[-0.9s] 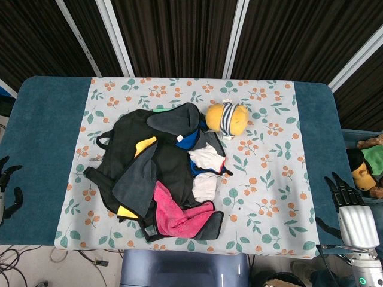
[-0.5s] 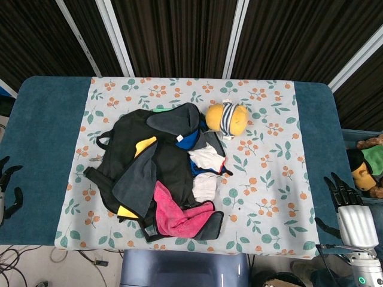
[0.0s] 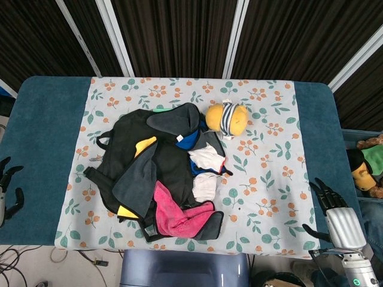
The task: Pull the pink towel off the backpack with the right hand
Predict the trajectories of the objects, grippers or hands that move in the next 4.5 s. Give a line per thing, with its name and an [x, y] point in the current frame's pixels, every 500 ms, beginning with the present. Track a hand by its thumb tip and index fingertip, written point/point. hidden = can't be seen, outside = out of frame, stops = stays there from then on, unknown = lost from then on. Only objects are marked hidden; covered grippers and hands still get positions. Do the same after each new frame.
pink and grey towel: [184, 217] [184, 217] [184, 217] [184, 217] [184, 218] [186, 219] [197, 204] [230, 175] [279, 140] [292, 132]
right robot hand: [303, 225]/[309, 182] [261, 238]/[248, 197] [239, 236]/[221, 199] [221, 237]/[201, 204] [218, 231]/[205, 213] [218, 229]/[210, 219] [237, 204]/[229, 193] [265, 169]/[260, 156] [304, 132]/[300, 117] [323, 123]/[318, 106]

